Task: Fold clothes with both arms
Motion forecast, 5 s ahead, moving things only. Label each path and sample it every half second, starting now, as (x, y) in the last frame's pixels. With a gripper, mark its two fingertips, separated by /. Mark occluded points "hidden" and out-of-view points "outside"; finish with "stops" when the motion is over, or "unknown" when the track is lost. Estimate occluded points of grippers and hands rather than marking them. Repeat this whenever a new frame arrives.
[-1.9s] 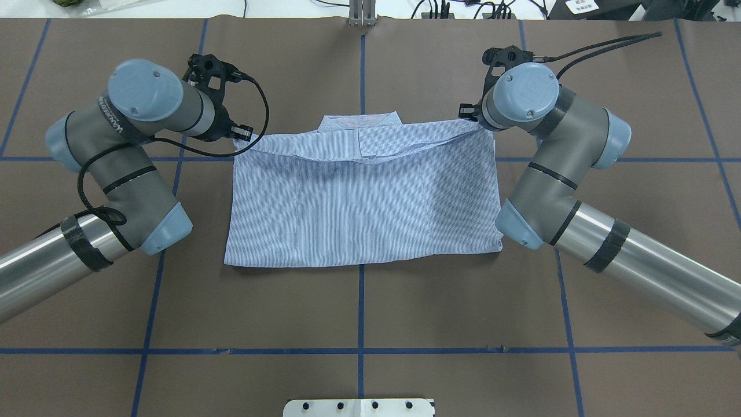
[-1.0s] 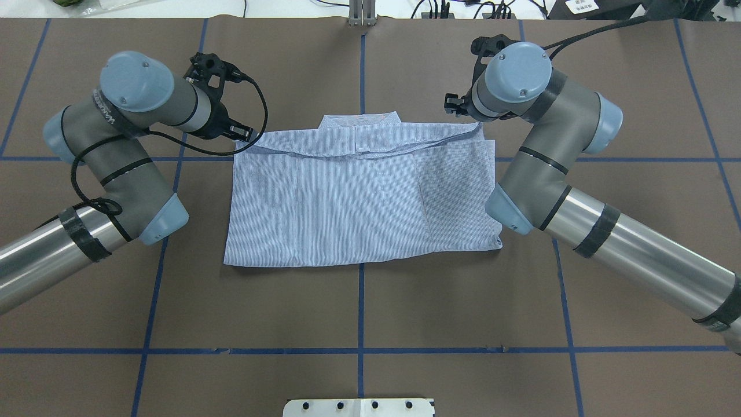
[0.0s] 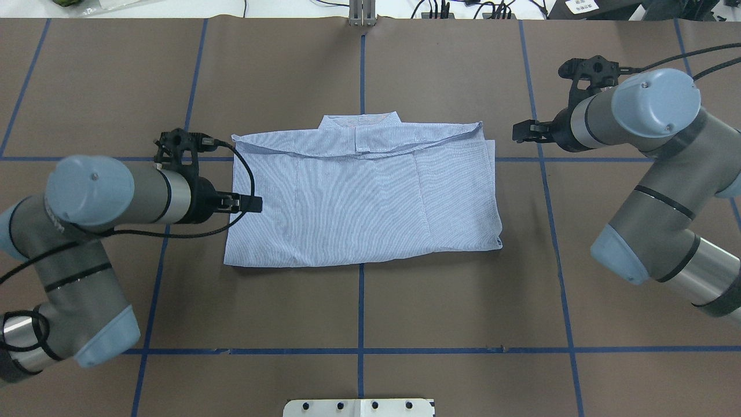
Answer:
light blue striped shirt: (364, 193) (364, 193) (364, 193) (364, 193) (353, 194) (322, 194) (286, 178) (283, 169) stops
robot's left gripper: (220, 198)/(260, 202) (231, 244)/(264, 243) (224, 251)/(256, 251) (236, 258)/(251, 258) (230, 253)/(230, 254) (179, 193)/(180, 193) (173, 110)/(173, 110) (199, 75)/(200, 76) (180, 82)/(212, 94) stops
robot's right gripper: (519, 138)/(562, 141) (519, 138)/(563, 141) (517, 138)/(561, 141) (516, 139)/(560, 142) (514, 141)/(558, 144) (509, 143)/(552, 146) (478, 147)/(521, 151) (446, 149)/(489, 157) (398, 168)/(441, 186) (356, 207)/(394, 232) (347, 230)/(380, 254)

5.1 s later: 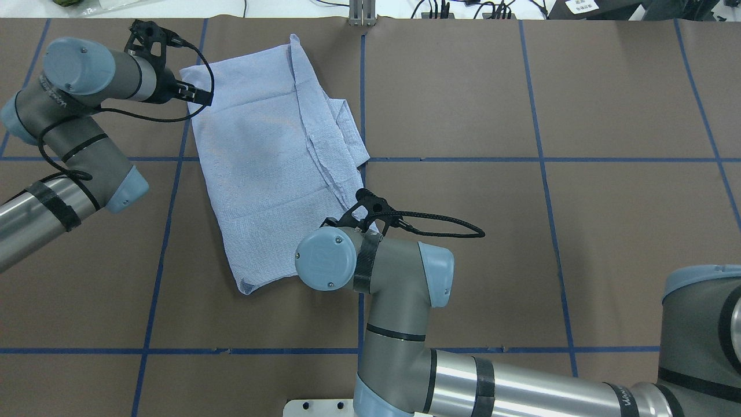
light blue striped shirt: (282, 168) (282, 168) (284, 168) (285, 168) (287, 169) (295, 175) (302, 181) stops
robot's left gripper: (175, 85)/(211, 98) (173, 87)/(209, 100) (171, 90)/(207, 103) (174, 92)/(209, 106) (186, 93)/(222, 103) (258, 173)/(294, 171) (277, 279)/(317, 269) (287, 316)/(316, 305) (291, 314)/(311, 305) (294, 308)/(313, 298) (302, 304)/(320, 295)
robot's right gripper: (346, 233)/(378, 257) (349, 245)/(369, 260) (352, 250)/(364, 259) (357, 248)/(358, 249) (373, 241)/(375, 242) (410, 247)/(412, 248) (410, 250)/(411, 251) stops

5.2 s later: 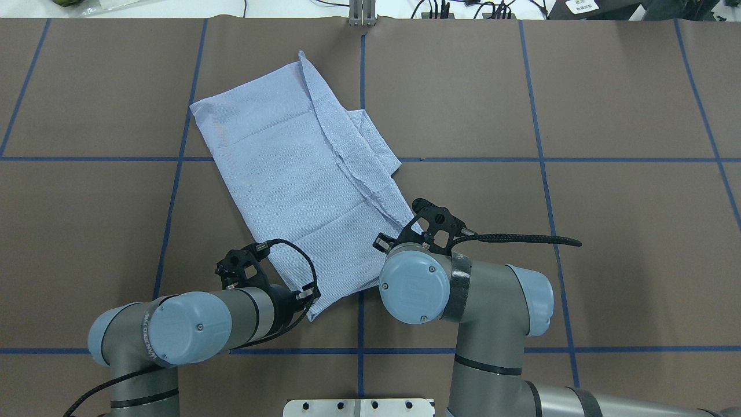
light blue striped shirt: (307, 184) (317, 197) (330, 216) (344, 238) (345, 243) (340, 226) (333, 211) (327, 200) (324, 187) (323, 179) (322, 172)
robot's left gripper: (305, 302)/(316, 297) (317, 301)/(317, 301) (323, 306)/(323, 305) (299, 326)/(299, 326) (285, 309)/(286, 309) (285, 240)/(286, 240) (274, 184)/(275, 184) (281, 147)/(281, 147) (282, 129)/(282, 129) (285, 120)/(286, 120) (281, 106)/(281, 106)
robot's right gripper: (406, 251)/(407, 252) (409, 253)/(411, 254) (424, 303)/(426, 304) (430, 349)/(432, 350) (425, 319)/(427, 319) (404, 245)/(406, 246) (385, 192)/(387, 193) (378, 157)/(380, 158) (374, 140)/(376, 140) (378, 137)/(380, 137) (380, 129)/(382, 129)

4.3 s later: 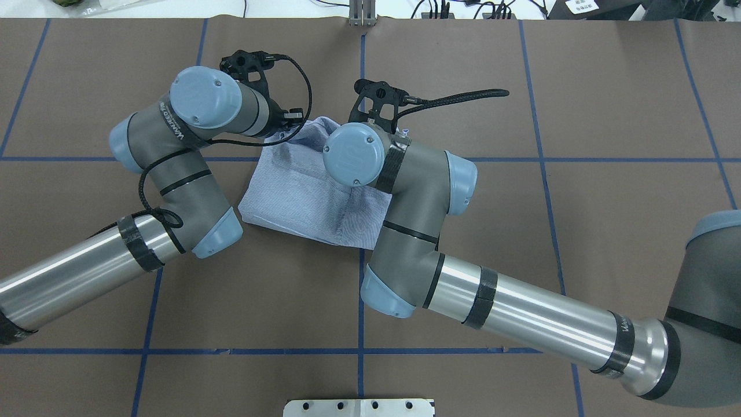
light blue striped shirt: (323, 182) (322, 175) (322, 168) (322, 167) (322, 167) (322, 167) (322, 167) (322, 167) (322, 167) (322, 167) (329, 170)
robot's left gripper: (287, 126)/(287, 126) (283, 111)/(283, 111) (270, 96)/(280, 97) (224, 93)/(261, 101) (204, 89)/(242, 97) (189, 87)/(227, 94) (185, 88)/(224, 95) (209, 111)/(247, 117) (225, 154)/(261, 159) (241, 183)/(272, 186) (261, 192)/(269, 193)
robot's right gripper: (376, 138)/(377, 138) (380, 134)/(382, 134) (366, 117)/(385, 122) (334, 120)/(375, 132) (329, 129)/(368, 139) (355, 117)/(391, 123) (371, 87)/(407, 91) (361, 83)/(402, 90) (382, 84)/(424, 90) (396, 83)/(438, 89) (400, 83)/(443, 89)

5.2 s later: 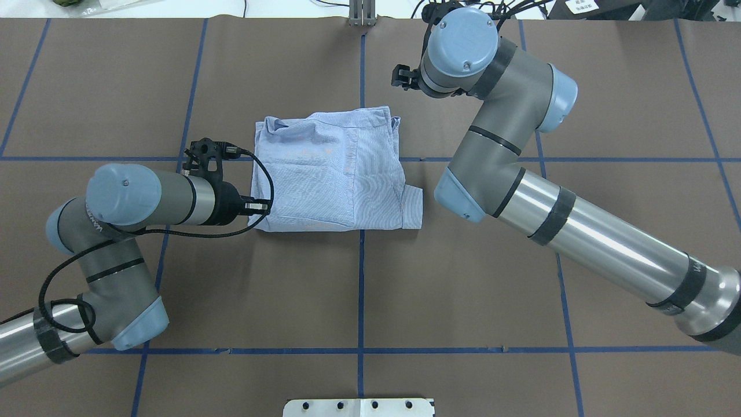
light blue striped shirt: (335, 173) (329, 179) (324, 185) stops
robot's left gripper: (268, 207)/(269, 207) (257, 229)/(263, 230) (234, 216)/(266, 223) (228, 210)/(264, 217) (227, 209)/(263, 216) (227, 209)/(263, 216) (226, 209)/(262, 216) (166, 195)/(202, 208) (14, 153)/(51, 180) outside outside
robot's right gripper: (408, 87)/(451, 92) (420, 107)/(465, 112) (398, 168)/(444, 177) (388, 197)/(414, 202) (400, 205)/(400, 205) (395, 209)/(395, 209) (385, 186)/(402, 190) (442, 149)/(488, 152) (591, 130)/(638, 120) outside outside

